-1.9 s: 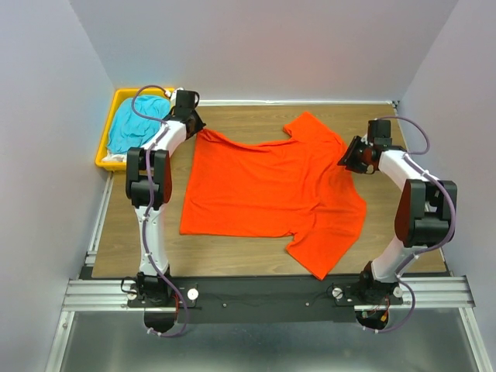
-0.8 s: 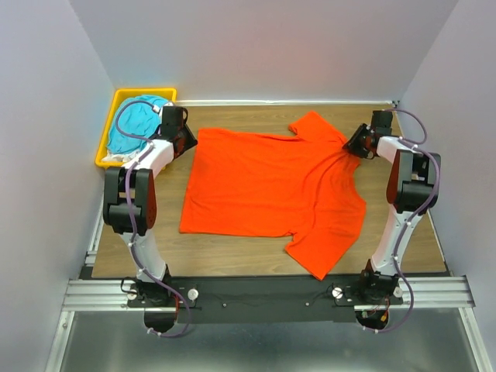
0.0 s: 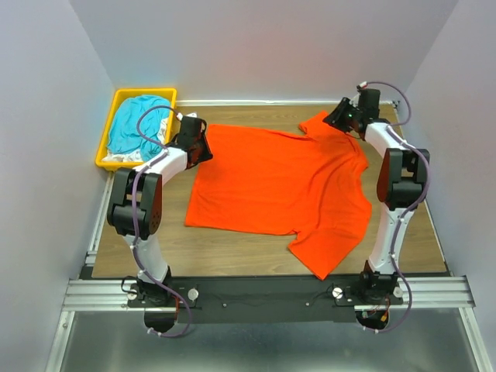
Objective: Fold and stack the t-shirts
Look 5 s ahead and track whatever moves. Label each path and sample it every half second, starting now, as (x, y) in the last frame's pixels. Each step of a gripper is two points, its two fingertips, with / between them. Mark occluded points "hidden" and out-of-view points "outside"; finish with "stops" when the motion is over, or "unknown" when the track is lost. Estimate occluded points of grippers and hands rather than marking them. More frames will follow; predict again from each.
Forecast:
robot's left gripper: (204, 157)/(210, 155) (202, 173)/(208, 172) (200, 178)/(206, 176) (200, 177)/(206, 175) (203, 179)/(209, 178) (199, 183)/(204, 182) (197, 184)/(203, 182) (199, 178)/(206, 176) (200, 185)/(205, 183) (196, 187)/(203, 185) (198, 201)/(205, 199)
robot's right gripper: (324, 120)/(330, 123) (313, 120)/(318, 124) (327, 115)/(331, 121) (330, 115)/(337, 122) (355, 147)/(362, 154) (369, 157)/(376, 165) (372, 158)/(378, 165) (359, 188)/(364, 195) (370, 200)/(375, 207) (367, 191)/(374, 199) (359, 211)/(366, 219)

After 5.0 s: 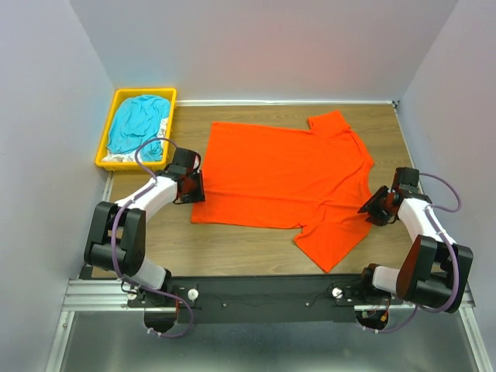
orange t-shirt: (289, 186) (289, 186) (289, 186) (293, 170) (296, 164) stops
robot's left gripper: (198, 201)/(205, 200) (199, 169)/(208, 167) (206, 161)/(213, 159) (209, 152)/(215, 150) (196, 145)/(210, 141) (194, 194)/(210, 193) (196, 202)/(209, 201) (196, 206)/(210, 205) (206, 205)/(208, 205) stops
robot's right gripper: (359, 211)/(367, 219) (362, 186)/(370, 193) (356, 173)/(363, 180) (355, 162)/(362, 168) (357, 147)/(366, 154) (346, 176)/(357, 182) (344, 184)/(356, 191) (345, 188)/(356, 194) (353, 190)/(365, 196) (371, 202)/(379, 208) (368, 200)/(375, 206)

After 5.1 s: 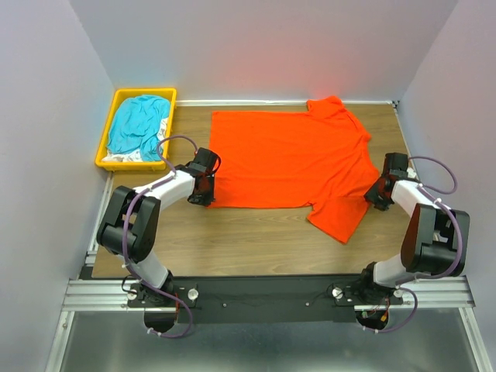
orange t-shirt: (296, 164) (296, 164) (297, 165) (298, 166) (297, 166) (299, 156) (301, 151) stops
robot's left gripper: (208, 205)/(208, 205) (208, 204)/(208, 204) (208, 204)/(208, 204) (207, 206)/(207, 206) (201, 205)/(201, 205) (207, 175)/(207, 175) (211, 161)/(211, 161) (209, 162)/(209, 162) (211, 159)/(211, 159) (211, 158)/(211, 158) (197, 155)/(213, 153)
robot's right gripper: (368, 200)/(376, 206) (369, 198)/(377, 204) (372, 200)/(375, 203) (377, 206)/(377, 206) (380, 197)/(380, 197) (381, 174)/(381, 174) (380, 165)/(380, 165) (378, 161)/(378, 161) (376, 161)/(376, 161) (375, 163)/(375, 163) (373, 151)/(384, 159)

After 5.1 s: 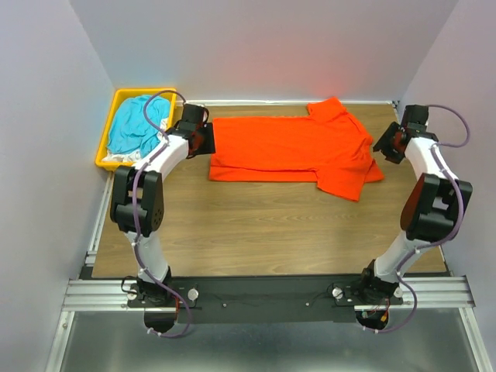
robot's left gripper: (196, 152)/(212, 150) (195, 161)/(212, 159) (192, 165)/(209, 163) (193, 165)/(209, 163) (193, 167)/(210, 165) (195, 172)/(212, 170) (205, 170)/(221, 169) (208, 170)/(224, 170) stops
robot's right gripper: (374, 150)/(385, 158) (346, 185)/(357, 191) (345, 193)/(355, 198) (352, 180)/(352, 180) (347, 136)/(347, 136) (341, 129)/(344, 131) (338, 132)/(350, 138) (327, 140)/(339, 149) (325, 141)/(335, 151) (323, 140)/(333, 150) (315, 126)/(325, 135)

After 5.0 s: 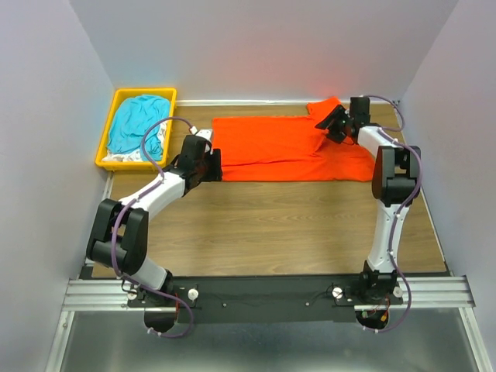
robot's left gripper: (206, 173)/(223, 173) (205, 175)/(221, 175) (205, 176)/(221, 176) (203, 179)/(220, 179) (209, 174)/(219, 174) (221, 175)/(223, 175) (220, 180)/(222, 179) (219, 180)/(221, 180) (218, 181)/(220, 181) (209, 169)/(212, 169) (217, 178)/(220, 177)
robot's right gripper: (315, 126)/(324, 135) (317, 123)/(327, 131) (311, 132)/(321, 140) (304, 133)/(314, 141) (304, 132)/(315, 139) (265, 146)/(270, 147) (251, 165)/(251, 165) (250, 151)/(252, 151) (254, 149)/(259, 149) (327, 153)/(332, 157) (348, 160)/(350, 165)

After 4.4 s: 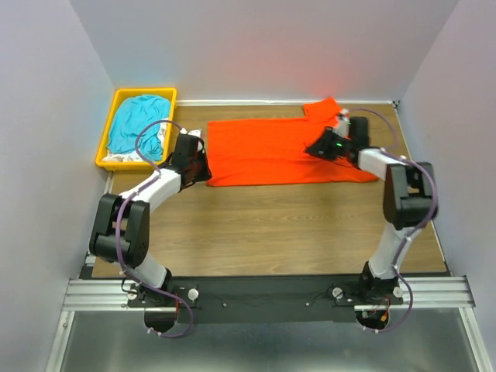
orange t-shirt: (293, 147) (291, 148) (289, 148) (287, 153) (285, 164) (285, 176) stops
robot's left gripper: (209, 175)/(212, 174) (217, 177)/(220, 176) (211, 178)/(213, 177) (207, 182)/(209, 182) (200, 195)/(203, 194) (195, 210)/(201, 208) (184, 152)/(197, 150) (194, 143)/(206, 142) (199, 147)/(207, 147) (202, 146)/(206, 146) (205, 146)/(205, 146)
robot's right gripper: (306, 151)/(311, 154) (344, 161)/(347, 167) (364, 167)/(366, 173) (370, 176)/(371, 181) (370, 190)/(371, 195) (374, 205)/(377, 212) (372, 161)/(379, 167) (365, 161)/(374, 167) (365, 163)/(373, 168) (360, 161)/(369, 166) (353, 147)/(363, 151)

